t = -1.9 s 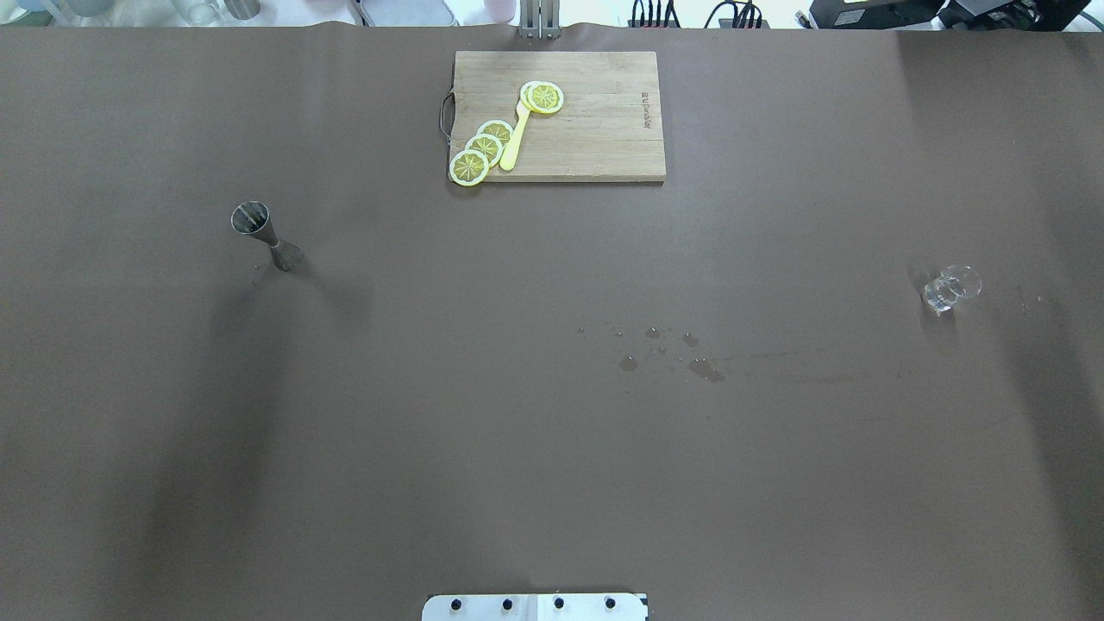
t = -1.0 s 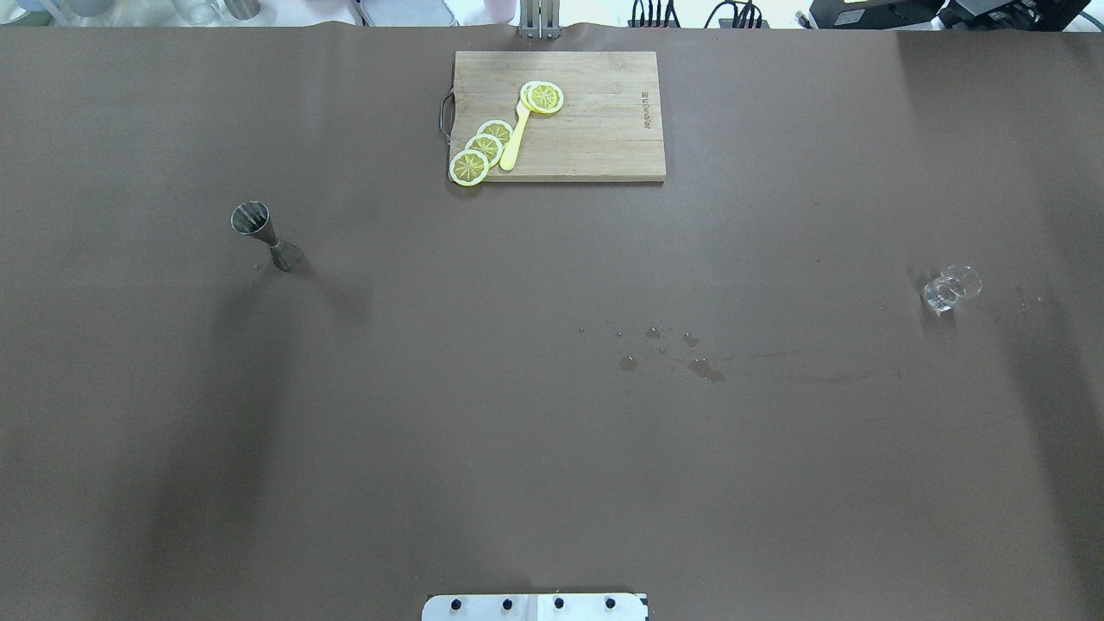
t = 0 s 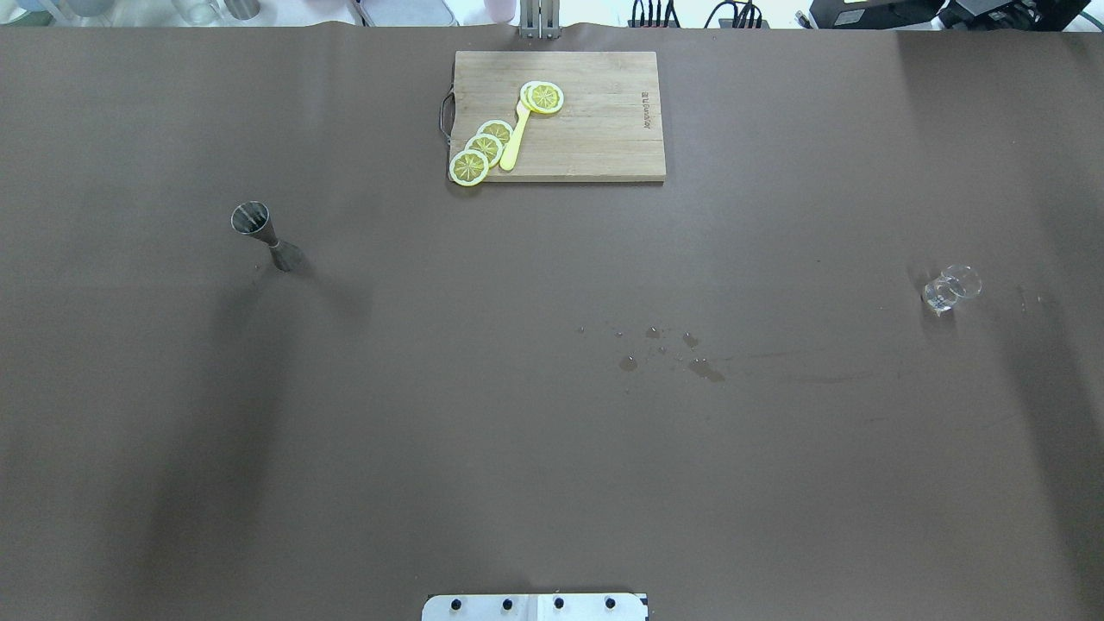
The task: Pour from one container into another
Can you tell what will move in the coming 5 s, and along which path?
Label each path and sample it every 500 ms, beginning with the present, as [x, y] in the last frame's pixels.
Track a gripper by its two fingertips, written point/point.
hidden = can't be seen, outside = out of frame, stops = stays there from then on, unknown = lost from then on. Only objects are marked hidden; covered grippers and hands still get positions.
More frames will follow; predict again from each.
robot's left gripper: outside outside outside outside outside outside outside/[16, 103] [88, 133]/[166, 122] [172, 181]/[247, 165] [193, 215]/[267, 199] [194, 221]/[265, 202]

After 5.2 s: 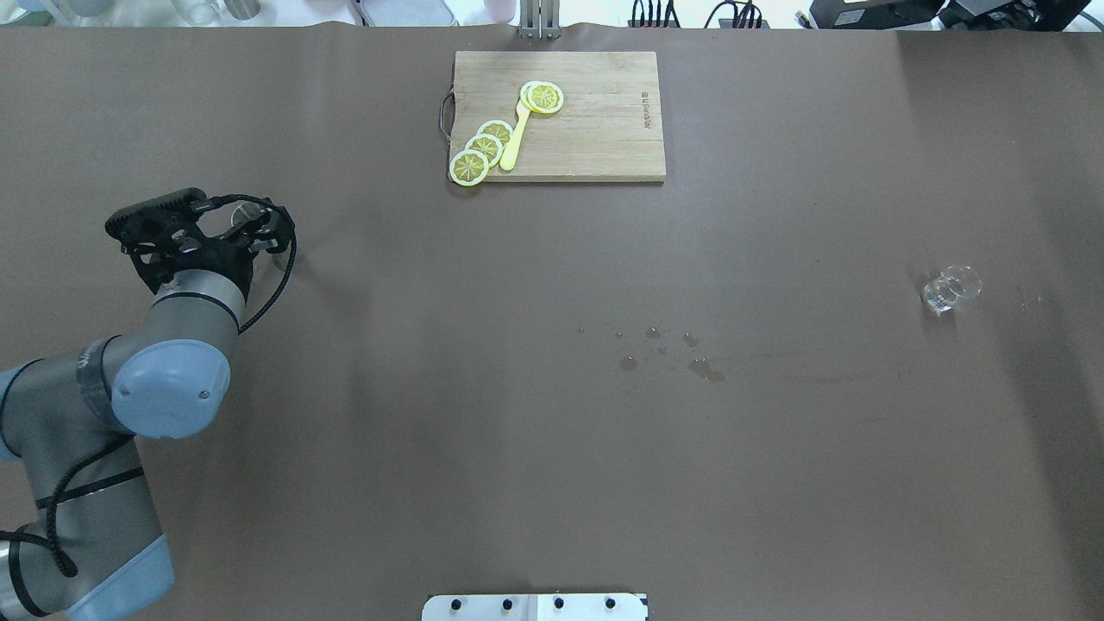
robot's left gripper: [201, 225]/[269, 205] [213, 240]/[278, 218] [220, 241]/[284, 221] [234, 238]/[297, 220] [241, 241]/[303, 222] [239, 243]/[299, 224] [241, 244]/[299, 225] [241, 245]/[299, 226] [243, 243]/[296, 226] [245, 239]/[290, 225] [245, 234]/[285, 222]

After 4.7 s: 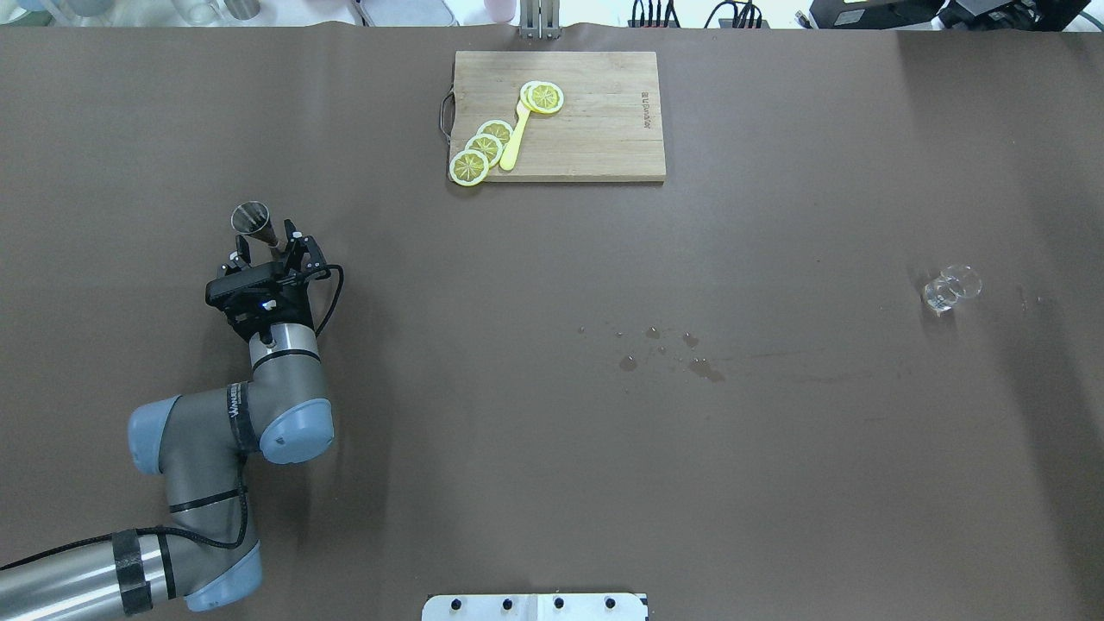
steel jigger: [269, 238] [269, 237] [267, 233] [266, 228] [270, 223] [281, 225] [309, 233] [343, 235] [391, 247] [464, 255] [523, 233]
robot's left gripper: [245, 237]/[289, 223] [248, 232]/[282, 222] [261, 228]/[274, 223] [264, 227]/[278, 222] [273, 221]/[288, 217] [284, 223]/[298, 219] [313, 232]/[329, 230] [341, 235]/[357, 236] [388, 247]/[403, 253] [461, 256]/[472, 267] [529, 233]/[536, 247]
robot's right gripper: outside outside outside outside outside outside outside outside outside [1048, 331]/[1065, 285] [993, 331]/[1017, 287]

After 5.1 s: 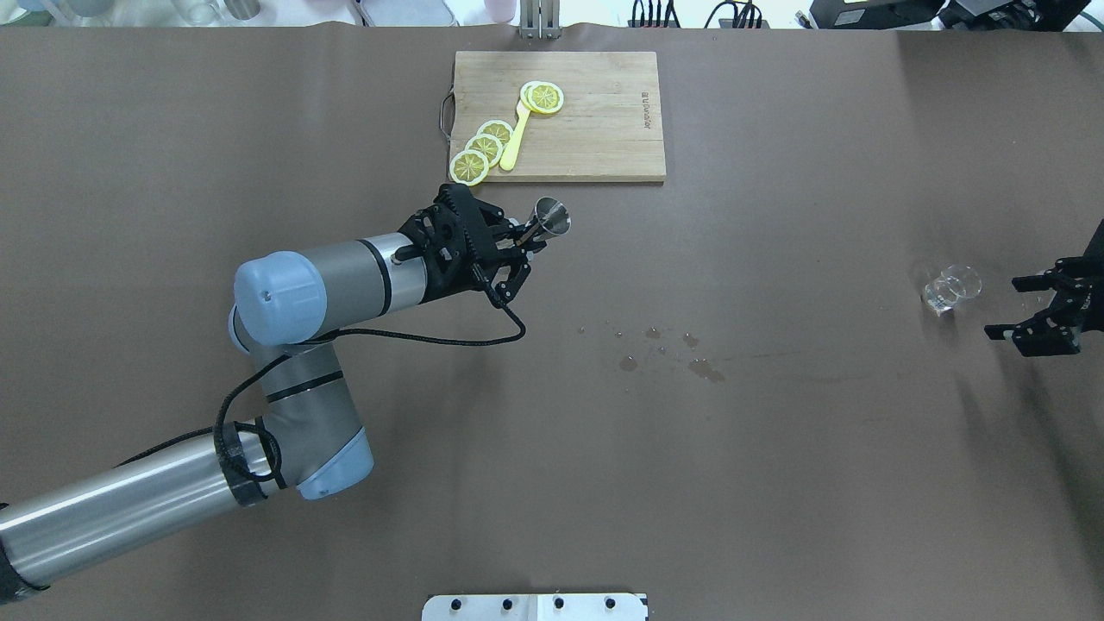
steel jigger: [533, 229] [575, 231] [610, 228] [630, 224] [637, 227] [642, 233] [644, 240] [658, 257] [674, 275] [684, 285] [687, 288]
small clear glass cup: [952, 288] [952, 288] [952, 288] [952, 288] [951, 291] [946, 288] [939, 279] [897, 243] [840, 223] [802, 245] [784, 275]
robot's left gripper: [537, 231]/[543, 245] [576, 232]/[579, 247] [617, 235]/[619, 250] [637, 230]/[639, 246] [646, 231]/[650, 246] [650, 238]/[654, 253] [653, 245]/[657, 260] [663, 258]/[667, 273] [681, 282]/[685, 297] [689, 292]/[693, 306] [689, 294]/[693, 309]
robot's right gripper: [983, 332]/[1008, 288] [947, 334]/[973, 291] [932, 323]/[958, 281] [926, 316]/[948, 280] [924, 313]/[943, 281] [925, 308]/[938, 284] [918, 296]/[930, 272] [870, 267]/[880, 241] [814, 242]/[822, 211] [781, 275]/[788, 241] [772, 318]/[776, 281]

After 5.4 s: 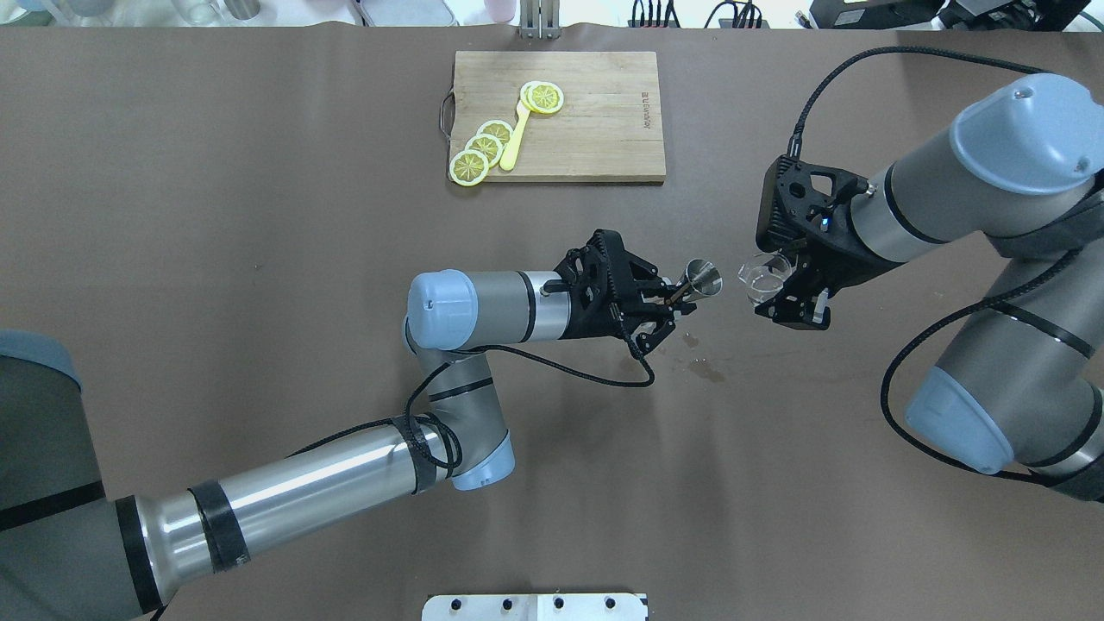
small clear glass cup: [769, 276] [754, 271] [745, 276] [743, 279] [742, 280] stops

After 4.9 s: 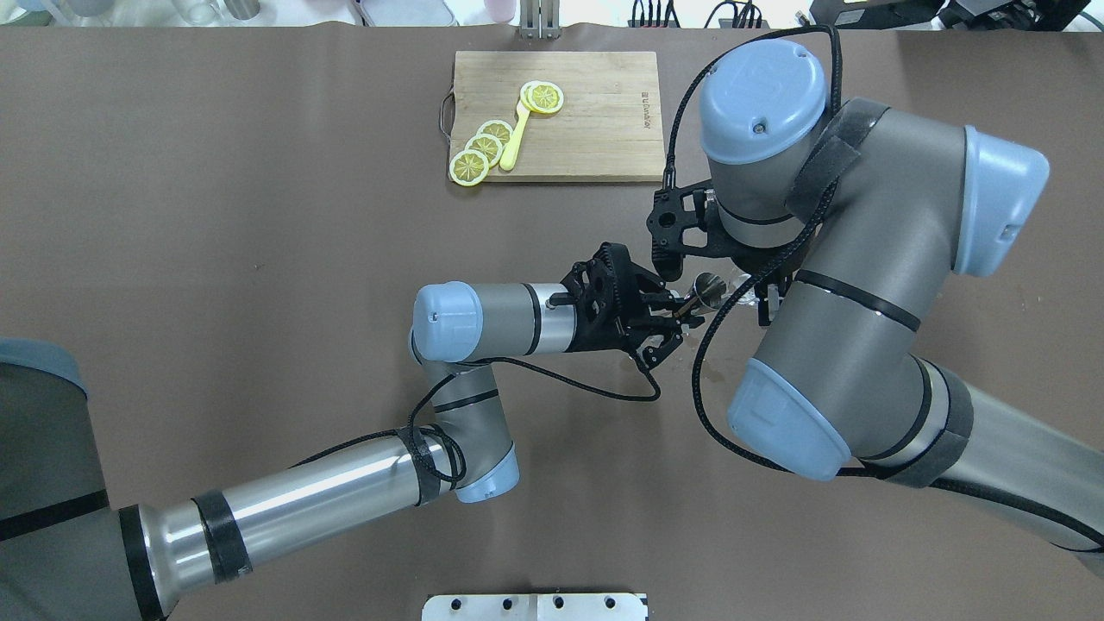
steel jigger: [693, 302] [695, 303] [696, 305] [697, 305] [697, 305] [697, 305] [699, 305] [702, 305] [682, 306] [632, 304] [592, 302]
small clear glass cup: [742, 288] [741, 286] [740, 284] [740, 283] [741, 282] [742, 280] [747, 272] [755, 262] [787, 244] [845, 230] [888, 226]
robot's left gripper: [697, 307]/[702, 322] [699, 307]/[703, 322] [699, 308]/[703, 323] [699, 309]/[704, 324] [700, 309]/[705, 324] [700, 309]/[705, 324] [701, 309]/[706, 323] [707, 308]/[711, 324] [691, 312]/[696, 327] [645, 302]/[649, 318] [581, 308]/[585, 324]
robot's right gripper: [772, 319]/[770, 280] [774, 315]/[771, 277] [770, 307]/[767, 269] [767, 303]/[764, 265] [768, 302]/[764, 264] [769, 299]/[764, 260] [766, 296]/[762, 257] [770, 289]/[767, 250] [798, 277]/[796, 237] [844, 264]/[845, 225] [902, 266]/[905, 229]

